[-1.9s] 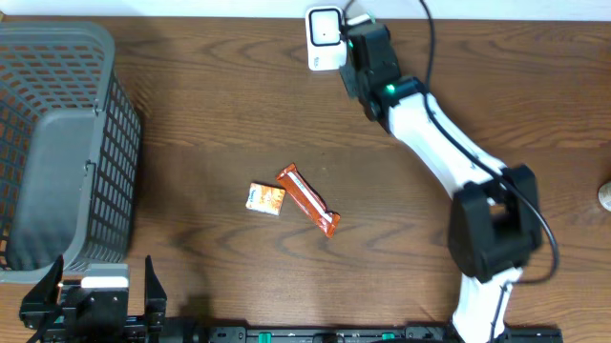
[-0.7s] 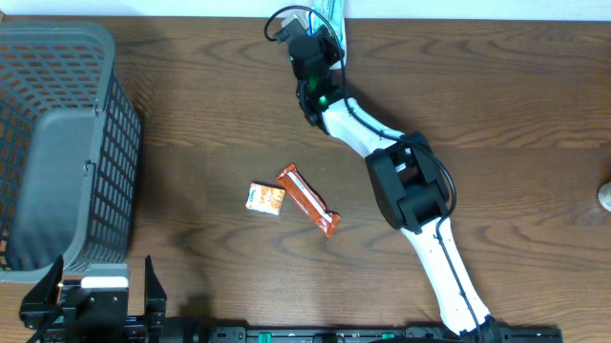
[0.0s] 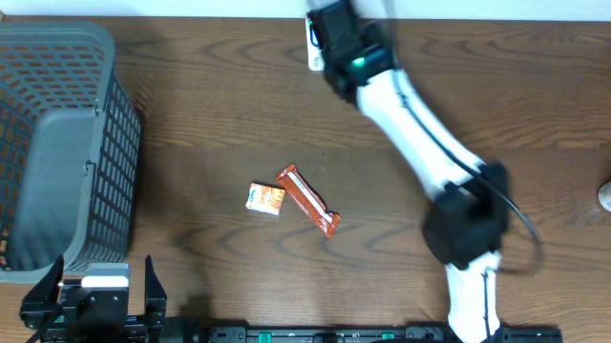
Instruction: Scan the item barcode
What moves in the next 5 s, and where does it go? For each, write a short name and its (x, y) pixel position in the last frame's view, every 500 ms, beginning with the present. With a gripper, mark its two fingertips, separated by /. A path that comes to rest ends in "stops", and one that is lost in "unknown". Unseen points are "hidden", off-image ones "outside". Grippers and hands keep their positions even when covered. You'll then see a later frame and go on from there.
light teal packet: hidden (417, 143) (417, 143) (417, 143) (421, 145) (435, 145) (489, 140) (517, 140) stops
robot's right gripper: (378, 38)/(378, 38) (488, 74)/(491, 74) (404, 142)/(445, 125) (401, 154)/(435, 132) (407, 142)/(422, 131) (417, 144)/(423, 140) (482, 133)/(494, 130) (563, 152)/(591, 159) (517, 126)/(558, 133) (496, 122)/(538, 121) (508, 134)/(514, 134)

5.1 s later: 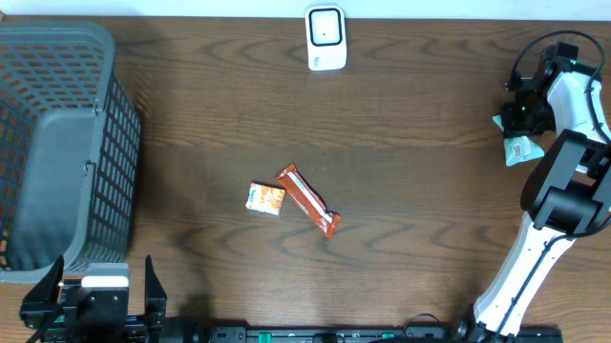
light teal packet: (518, 139) (561, 160) (583, 172) (594, 178) stops
small orange and white packet: (265, 198) (265, 198) (265, 198) (265, 198) (265, 198) (265, 198) (265, 198) (265, 198) (269, 200) (292, 192) (312, 184)
robot's right gripper: (509, 134)/(515, 134) (549, 152)/(555, 152) (573, 166)/(604, 179) (578, 99)/outside (432, 82)/(472, 89) (299, 142)/(338, 130) (239, 190)/(286, 180) (244, 206)/(289, 209) (251, 196)/(287, 198) (272, 208)/(295, 202) (328, 154)/(349, 138)

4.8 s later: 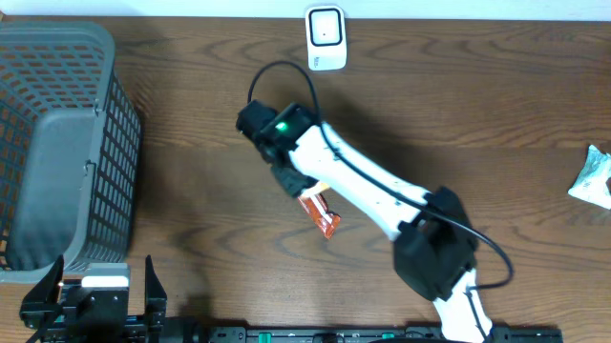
small orange and white packet: (312, 184) hidden hidden hidden (387, 169) (391, 177) (399, 181) stops
robot's right gripper: (303, 181)/(326, 165) (338, 144)/(358, 128) (360, 169)/(380, 151) (351, 190)/(377, 167) (348, 164)/(352, 163) (373, 176)/(373, 176) (404, 192)/(404, 192) (397, 167)/(397, 167) (395, 178)/(395, 178) (389, 185)/(389, 185) (407, 145)/(408, 145)

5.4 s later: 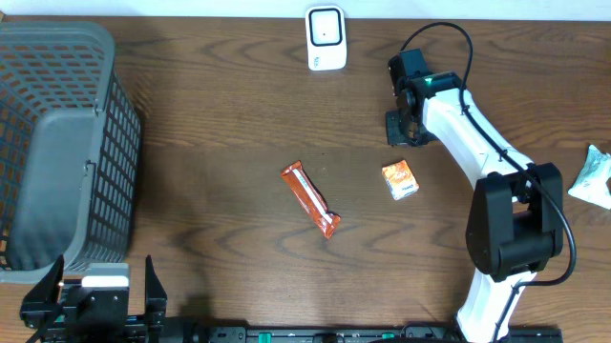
small orange and white packet: (400, 180) (395, 184) (390, 188) (388, 191) (388, 193) (388, 194) (390, 193) (389, 193) (387, 195) (384, 191) (373, 172)
robot's right gripper: (407, 137)/(410, 137) (407, 150)/(407, 150) (399, 168)/(399, 168) (370, 176)/(389, 170) (360, 162)/(404, 154) (369, 188)/(413, 180) (373, 196)/(415, 190) (365, 193)/(407, 187) (360, 200)/(401, 193) (371, 199)/(394, 195) (371, 178)/(392, 174)

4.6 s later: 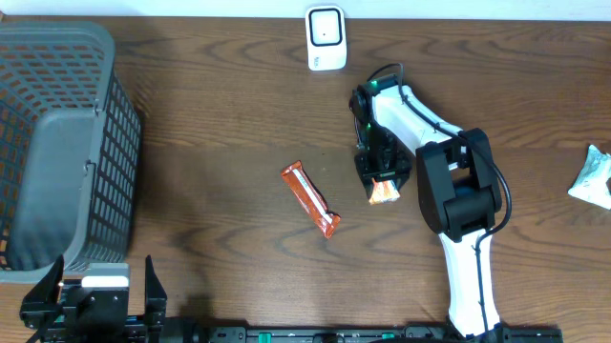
small orange and white packet: (384, 190) (371, 167) (358, 145) (350, 131) hidden hidden hidden hidden hidden (565, 117) (570, 138)
robot's right gripper: (371, 196)/(392, 192) (371, 174)/(389, 171) (343, 135)/(359, 135) (338, 105)/(354, 105) (339, 18)/(356, 17) outside (317, 12)/(330, 11) (319, 22)/(332, 20) (394, 23)/(411, 22) (536, 89)/(553, 94) (571, 153)/(584, 162)

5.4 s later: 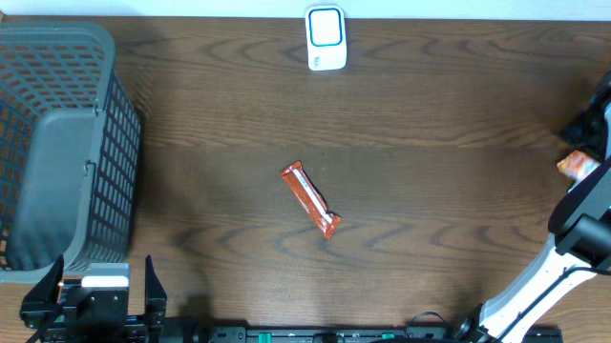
small orange and white packet: (577, 166) (557, 134) hidden (557, 134) stops
red wrapped snack bar: (310, 199) (310, 199) (310, 199) (310, 199) (310, 199) (310, 199) (310, 199) (310, 199) (316, 190) (329, 166) (342, 142)
robot's right gripper: (575, 141)/(607, 165) (552, 112)/(587, 140) (424, 104)/(469, 119) (305, 159)/(348, 143) (301, 199)/(336, 181) (293, 196)/(326, 171) (305, 207)/(332, 189) (304, 212)/(329, 199) (302, 217)/(312, 214) (313, 211)/(313, 211) (343, 151)/(343, 151)

